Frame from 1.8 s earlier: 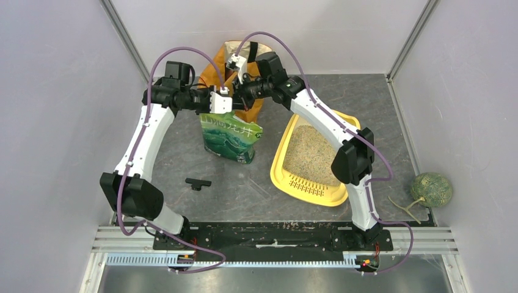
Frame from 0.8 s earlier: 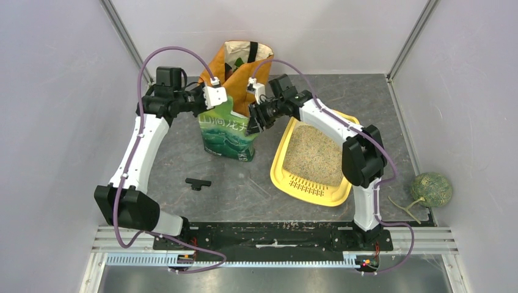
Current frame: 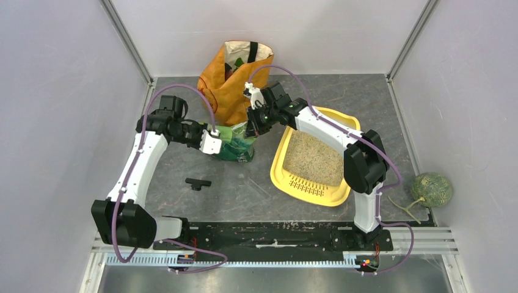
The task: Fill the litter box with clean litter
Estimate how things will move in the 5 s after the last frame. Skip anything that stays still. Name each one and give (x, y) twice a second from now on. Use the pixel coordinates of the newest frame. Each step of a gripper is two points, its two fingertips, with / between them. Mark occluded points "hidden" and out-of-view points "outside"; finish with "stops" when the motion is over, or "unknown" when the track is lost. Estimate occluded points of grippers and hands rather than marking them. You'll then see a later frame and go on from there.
robot's left gripper: (215, 139)/(215, 139) (217, 136)/(217, 136) (210, 130)/(210, 130) (209, 123)/(209, 123) (209, 123)/(209, 123) (209, 122)/(209, 122) (210, 122)/(210, 122) (210, 119)/(210, 119) (210, 115)/(210, 115) (211, 118)/(211, 118) (214, 106)/(216, 119)
robot's right gripper: (246, 135)/(246, 135) (246, 134)/(246, 134) (253, 130)/(263, 122) (246, 109)/(252, 100) (240, 121)/(244, 114) (237, 116)/(242, 109) (239, 115)/(241, 111) (239, 116)/(243, 108) (239, 126)/(244, 115) (241, 124)/(241, 124) (237, 124)/(237, 124)

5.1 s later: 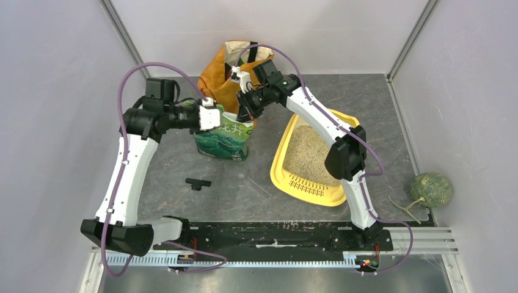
robot's left gripper: (222, 113)/(222, 124) (233, 120)/(232, 127) (233, 118)/(232, 125) (232, 123)/(232, 123) (232, 124)/(232, 124) (231, 131)/(231, 131) (232, 132)/(232, 132) (234, 125)/(233, 130) (229, 121)/(229, 121) (234, 131)/(234, 131) (230, 126)/(230, 126)
robot's right gripper: (237, 123)/(237, 123) (236, 124)/(236, 124) (236, 125)/(236, 125) (237, 124)/(237, 124) (234, 118)/(234, 118) (236, 113)/(236, 113) (234, 110)/(234, 110) (233, 109)/(233, 109) (233, 99)/(233, 99) (236, 105)/(236, 105) (237, 104)/(237, 104)

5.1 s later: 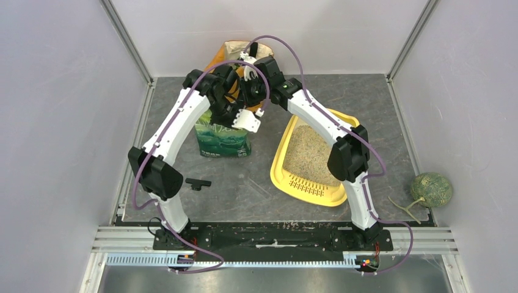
robot's left gripper: (229, 126)/(229, 126) (234, 131)/(234, 131) (236, 127)/(236, 127) (236, 126)/(236, 126) (237, 126)/(237, 126) (237, 125)/(237, 126) (239, 109)/(235, 127) (232, 113)/(233, 139) (254, 185)/(246, 205) (258, 183)/(250, 200) (252, 189)/(250, 192)
robot's right gripper: (237, 103)/(237, 103) (237, 102)/(237, 102) (234, 103)/(239, 102) (262, 85)/(270, 84) (254, 118)/(255, 118) (245, 123)/(249, 123) (253, 112)/(262, 111) (264, 97)/(282, 94) (290, 99)/(310, 94) (298, 102)/(318, 98) (298, 103)/(317, 99)

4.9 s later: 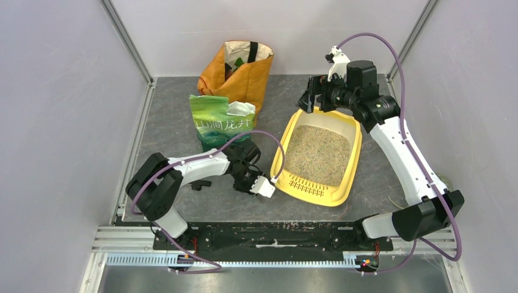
clear plastic scoop: hidden (248, 175) (247, 189) (247, 193) (247, 193) (247, 193) (247, 193) (255, 157) (268, 111) (277, 93) (282, 96)
robot's left gripper: (254, 186)/(250, 193) (259, 181)/(258, 185) (258, 194)/(257, 197) (263, 191)/(261, 193) (263, 192)/(261, 194) (263, 193)/(261, 195) (263, 188)/(259, 193) (239, 129)/(243, 150) (218, 98)/(233, 115) (202, 80)/(211, 99) (209, 91)/(212, 108)
robot's right gripper: (297, 103)/(317, 99) (300, 115)/(318, 107) (316, 178)/(319, 149) (303, 198)/(293, 168) (282, 199)/(272, 176) (271, 196)/(265, 184) (268, 191)/(265, 184) (278, 162)/(279, 156) (290, 113)/(293, 112) (299, 92)/(301, 93) (298, 95)/(301, 96)

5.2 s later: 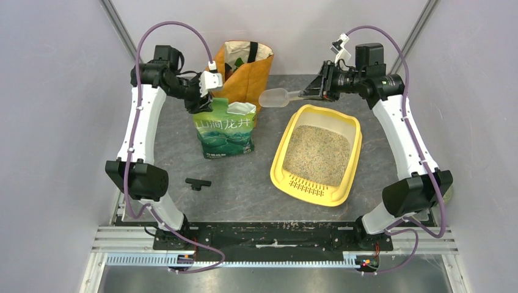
green litter bag: (226, 128) (232, 130) (249, 136) (251, 137) (251, 137) (251, 138) (251, 138) (251, 138) (251, 138) (251, 136) (248, 134)
clear plastic scoop: (284, 97) (282, 92) (285, 101) (291, 110) (284, 114) (276, 121) (269, 126) stops
robot's left gripper: (212, 99)/(213, 110) (222, 107)/(222, 107) (239, 111)/(239, 111) (240, 113)/(240, 113) (240, 115)/(240, 115) (243, 116)/(243, 116) (226, 96)/(233, 117) (209, 115)/(220, 132) (222, 126)/(227, 143) (234, 136)/(234, 136) (234, 130)/(234, 130)
robot's right gripper: (300, 95)/(303, 96) (300, 89)/(303, 90) (304, 97)/(307, 98) (311, 106)/(315, 106) (305, 108)/(309, 108) (296, 116)/(300, 115) (284, 122)/(288, 122) stops

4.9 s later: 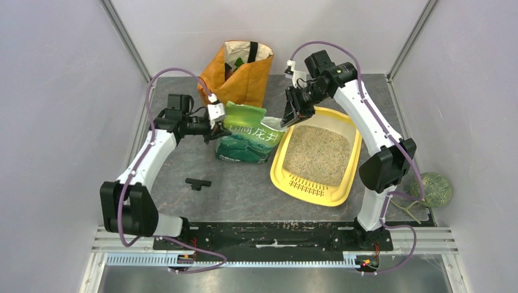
green litter bag: (248, 134) (247, 133) (245, 138) (248, 139) (246, 139) (244, 140) (243, 140) (250, 138) (256, 138) (260, 139) (260, 139)
clear plastic scoop: (269, 128) (269, 129) (268, 133) (271, 127) (268, 130) (265, 134) (262, 136) (268, 132) (280, 128) (290, 126) (296, 125)
robot's left gripper: (232, 133)/(232, 133) (232, 131)/(232, 131) (236, 139)/(236, 139) (236, 136)/(236, 136) (235, 135)/(235, 135) (238, 136)/(238, 136) (239, 131)/(239, 131) (235, 133)/(235, 133) (239, 132)/(239, 132) stops
robot's right gripper: (282, 125)/(286, 125) (282, 125)/(286, 125) (280, 129)/(284, 129) (286, 116)/(291, 115) (279, 124)/(284, 123) (267, 133)/(271, 133) (270, 130)/(273, 132) (283, 125)/(285, 126) (295, 125)/(297, 127) (308, 123)/(310, 126) (315, 122)/(317, 124)

